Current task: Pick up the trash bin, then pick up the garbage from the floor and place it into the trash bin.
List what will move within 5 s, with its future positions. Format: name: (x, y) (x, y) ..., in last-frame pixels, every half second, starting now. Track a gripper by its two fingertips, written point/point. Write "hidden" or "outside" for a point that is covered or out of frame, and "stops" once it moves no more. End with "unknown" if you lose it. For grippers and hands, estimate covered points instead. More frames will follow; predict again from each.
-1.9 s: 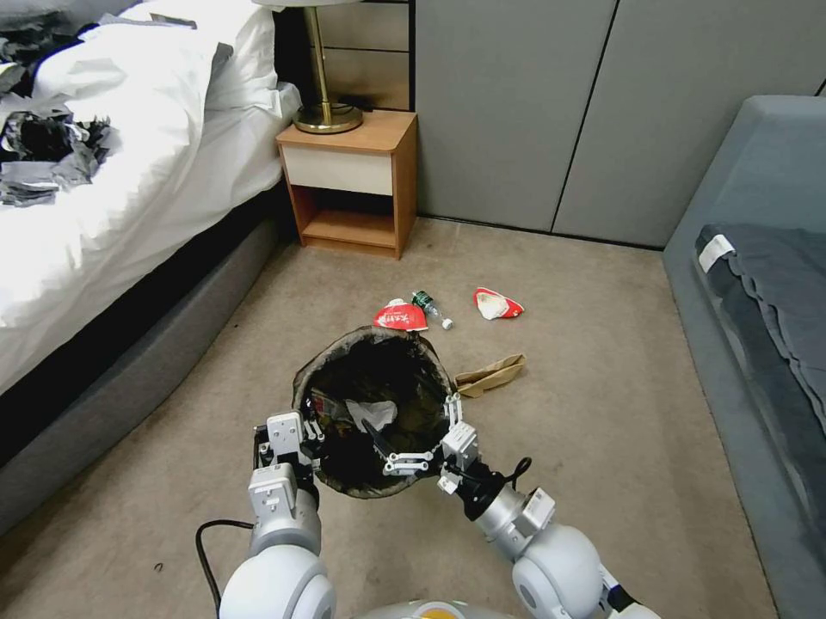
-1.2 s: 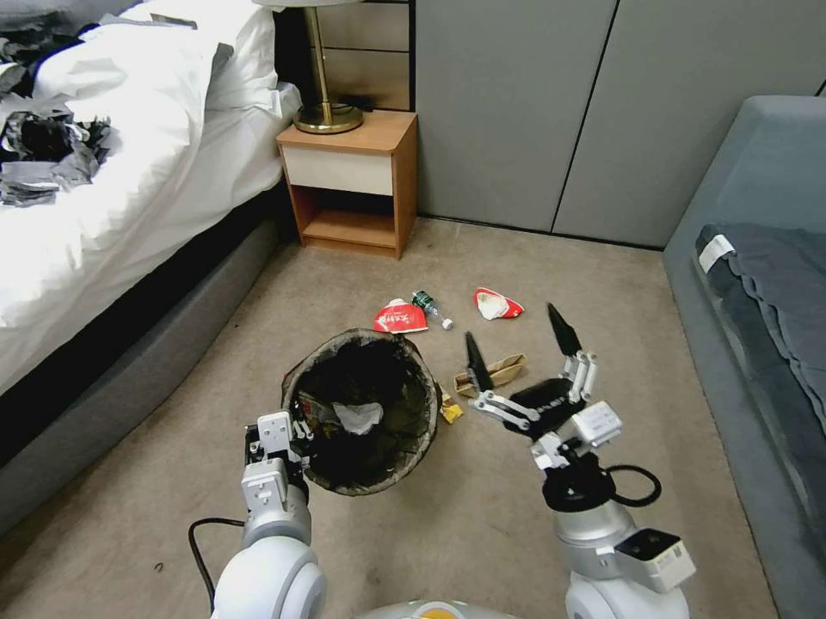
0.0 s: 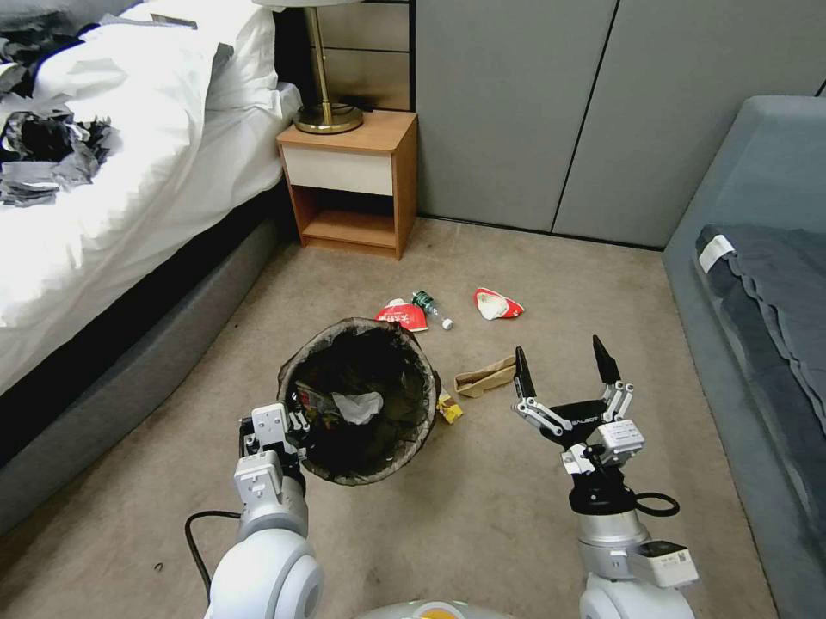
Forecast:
brown paper bag: (490, 375) (493, 401) (498, 427) (501, 437) stops
yellow snack wrapper: (436, 395) (438, 420) (438, 445) (438, 455) stops
crushed red and white paper cup: (498, 304) (502, 320) (506, 337) (508, 344) stops
plastic bottle with green label: (431, 309) (433, 326) (434, 344) (435, 352) stops
robot's right gripper: (594, 340)/(521, 351) (591, 338)/(519, 348) (583, 335)/(510, 348) (580, 332)/(506, 349) (511, 355)/(469, 408) (505, 428)/(495, 487) (514, 411)/(505, 461) (514, 413)/(502, 459) (508, 427)/(497, 463) (510, 438)/(505, 450) (505, 447)/(505, 447)

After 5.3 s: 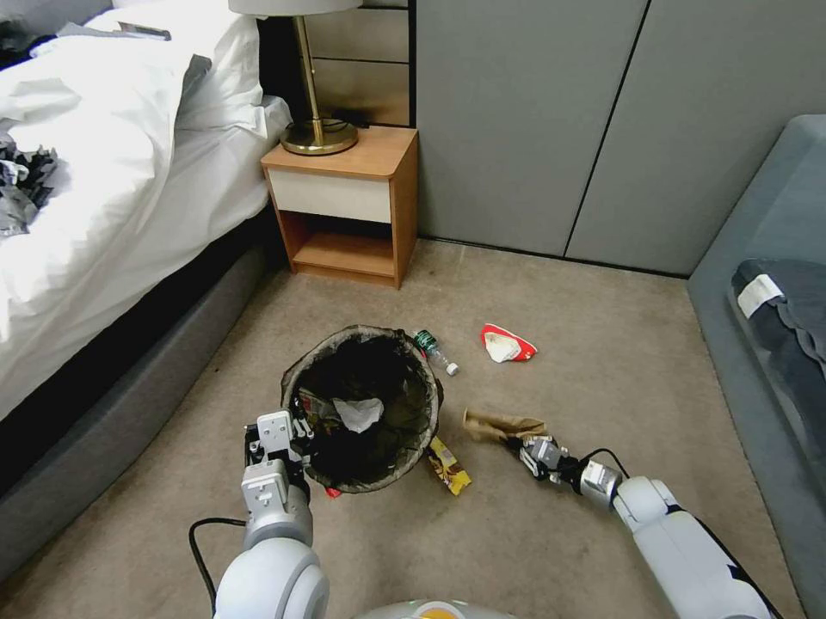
trash bin with black liner: (361, 409) (361, 409) (365, 413) (366, 411) (367, 410) (368, 408) (365, 407) (356, 407) (341, 396) (337, 392) (336, 391)
brown paper bag: (505, 428) (539, 335) (494, 270) (445, 321) (396, 372) (357, 414) (358, 423) (353, 426) (340, 415) stops
robot's left gripper: (289, 401)/(290, 401) (290, 400)/(290, 400) (295, 404)/(295, 404) (295, 403)/(295, 403) (298, 403)/(298, 403) (295, 397)/(295, 397) (294, 397)/(295, 397) (286, 398)/(287, 398) (269, 389)/(269, 389) stops
robot's right gripper: (503, 438)/(503, 438) (537, 345)/(537, 345) (497, 297)/(497, 297) (373, 401)/(373, 401) (364, 406)/(364, 407) (372, 408)/(358, 425) (386, 400)/(343, 449) (498, 292)/(421, 335) (592, 347)/(517, 359) (582, 337)/(517, 348) (496, 367)/(451, 383)

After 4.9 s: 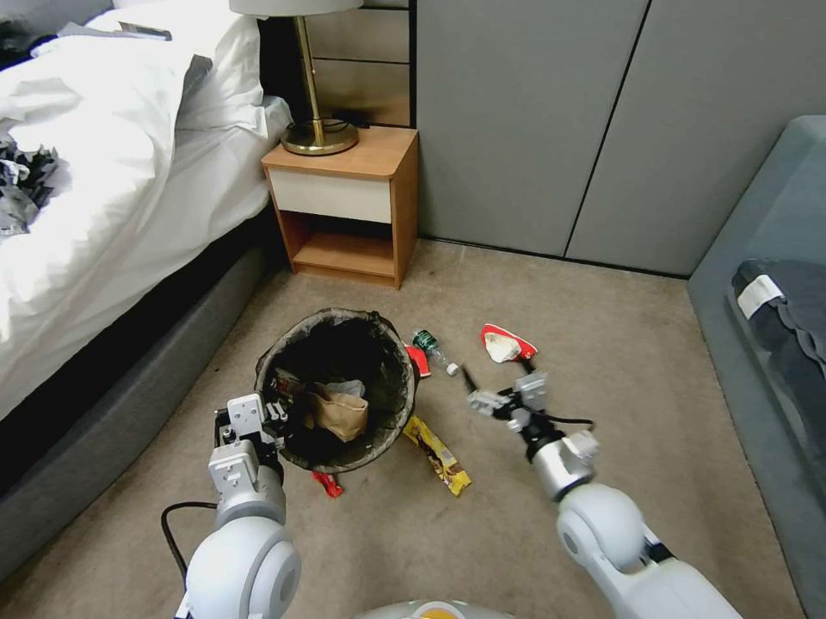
trash bin with black liner: (336, 391) (337, 392) (339, 396) (342, 400) (346, 400) (346, 399) (347, 397) (353, 402) (357, 407) (364, 410) (366, 406)
brown paper bag: (336, 411) (337, 414) (339, 418) (341, 422) (345, 422) (345, 422) (346, 420) (351, 424) (356, 431) stops
yellow snack wrapper: (438, 455) (438, 455) (439, 455) (441, 454) (443, 442) (441, 436) (450, 411) (443, 335) (401, 295) (354, 360) (360, 368)
robot's left gripper: (264, 386)/(264, 386) (264, 388)/(265, 388) (271, 393)/(271, 393) (270, 396)/(271, 396) (275, 395)/(275, 395) (276, 395)/(276, 395) (278, 394)/(278, 394) (280, 395)/(280, 395) (290, 401)/(290, 400) stops
robot's right gripper: (509, 354)/(461, 370) (459, 419)/(421, 441) (437, 448)/(405, 475) (454, 443)/(424, 468) (455, 440)/(437, 453) (449, 438)/(446, 440) (453, 421)/(453, 421) (502, 346)/(501, 346) (421, 305)/(420, 305) (362, 372)/(362, 372) (371, 375)/(364, 380)

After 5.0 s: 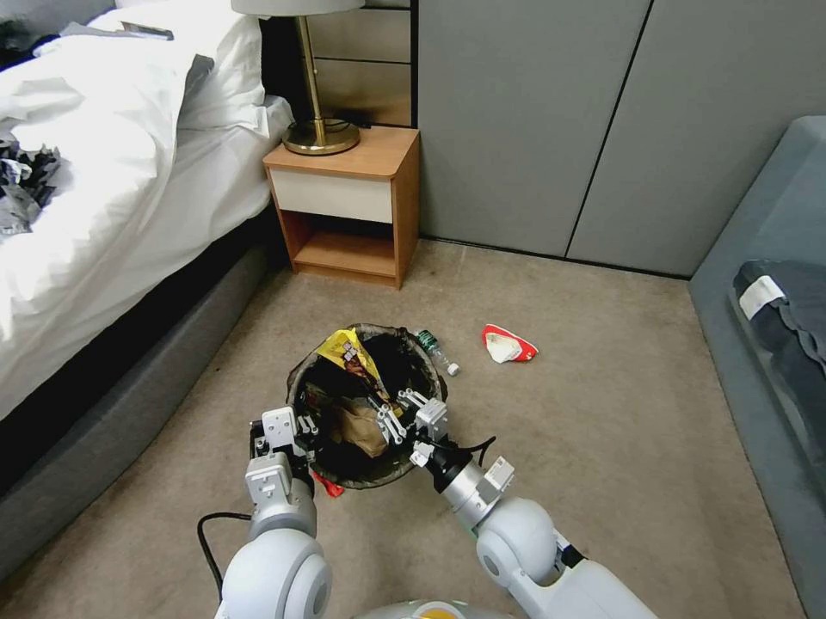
yellow snack wrapper: (360, 368) (348, 403) (337, 432) (332, 436) stops
crushed red and white paper cup: (508, 344) (508, 344) (508, 344) (508, 344) (508, 344) (509, 348) (511, 368) (517, 403) stops
plastic bottle with green label: (435, 352) (435, 352) (435, 352) (435, 352) (435, 352) (435, 356) (435, 376) (437, 415) stops
robot's right gripper: (371, 375)/(364, 380) (382, 370)/(349, 395) (391, 369)/(342, 409) (540, 267)/(463, 291) (625, 349)/(551, 350) (637, 360)/(564, 356) (635, 354)/(562, 350) (627, 347)/(553, 348) (623, 333)/(549, 340) (537, 348)/(494, 383) (513, 369)/(486, 405)

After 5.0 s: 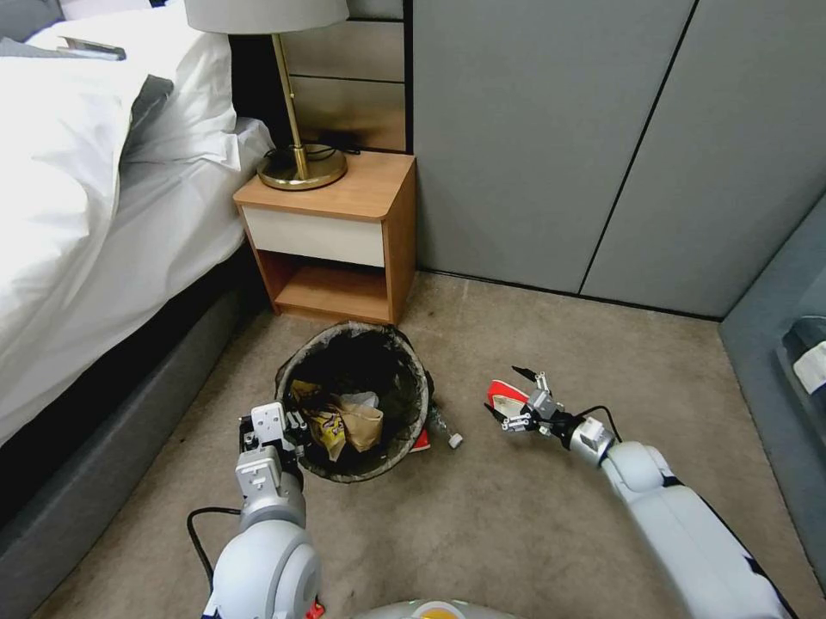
trash bin with black liner: (352, 402) (356, 409) (354, 409) (354, 406) (354, 405) (355, 403) (361, 411) (365, 413) (370, 412) stops
brown paper bag: (356, 423) (360, 431) (357, 431) (358, 428) (358, 427) (359, 424) (363, 433) (368, 435) (371, 434) (374, 431) (380, 426)
yellow snack wrapper: (328, 432) (331, 438) (328, 438) (328, 436) (329, 436) (329, 433) (335, 441) (340, 442) (344, 442) (346, 440) (349, 435)
crushed red and white paper cup: (518, 407) (517, 407) (517, 406) (523, 405) (527, 403) (529, 402) (509, 319) (411, 334) (374, 374) (377, 388) (384, 396)
robot's left gripper: (283, 396)/(284, 396) (287, 402)/(287, 402) (284, 402)/(284, 401) (283, 400)/(284, 400) (286, 401)/(286, 401) (285, 398)/(285, 398) (290, 404)/(291, 404) (297, 406)/(298, 405) (300, 404)/(301, 404) stops
robot's right gripper: (513, 368)/(486, 404) (512, 359)/(484, 387) (510, 378)/(481, 403) (519, 405)/(497, 420) (526, 407)/(522, 409) (521, 407)/(521, 407) (505, 321)/(504, 321) (409, 319)/(409, 319) (357, 391)/(357, 391) (379, 388)/(373, 393) (386, 385)/(356, 413)

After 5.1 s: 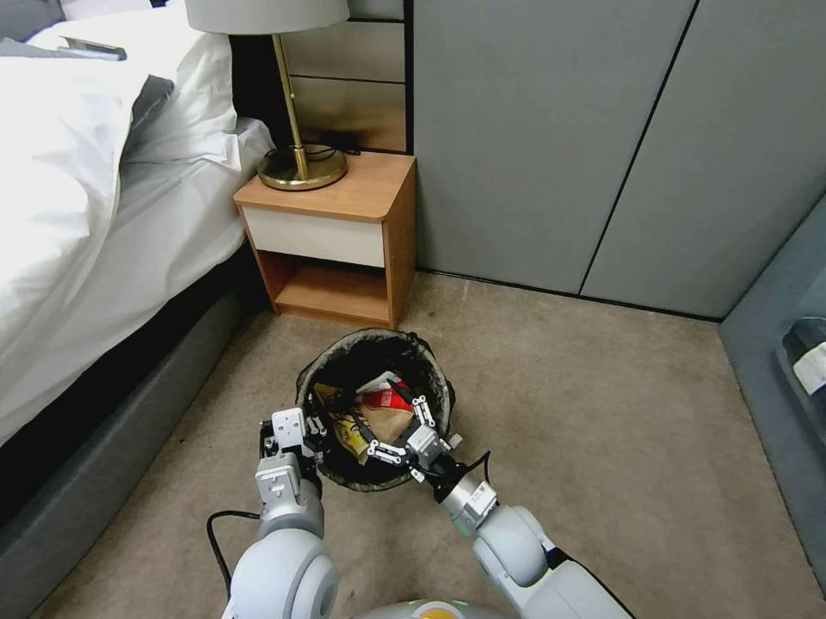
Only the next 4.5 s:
trash bin with black liner: (374, 410) (366, 411) (354, 407) (346, 402) (339, 397) (336, 397) (338, 400) stops
brown paper bag: (381, 426) (376, 429) (365, 420) (360, 415) (354, 411) (350, 411) (353, 414) stops
yellow snack wrapper: (350, 435) (345, 438) (334, 432) (328, 428) (322, 424) (318, 424) (321, 427) stops
crushed red and white paper cup: (385, 397) (379, 400) (365, 396) (359, 389) (353, 384) (349, 384) (352, 387) stops
plastic bottle with green label: (438, 420) hidden (438, 420) (438, 420) (438, 420) (438, 420) (438, 420) (441, 416) (446, 409) (447, 406)
robot's left gripper: (304, 400)/(304, 400) (299, 403)/(300, 403) (285, 400)/(286, 400) (278, 397)/(278, 397) (268, 393)/(268, 392) (265, 394)/(265, 394) (268, 397)/(268, 397) stops
robot's right gripper: (388, 384)/(354, 416) (406, 341)/(350, 387) (543, 300)/(467, 322) (568, 330)/(494, 345) (522, 337)/(470, 348) (450, 388)/(411, 404) (452, 414)/(418, 436) (466, 408)/(433, 427) (456, 408)/(440, 417) (454, 408)/(447, 412)

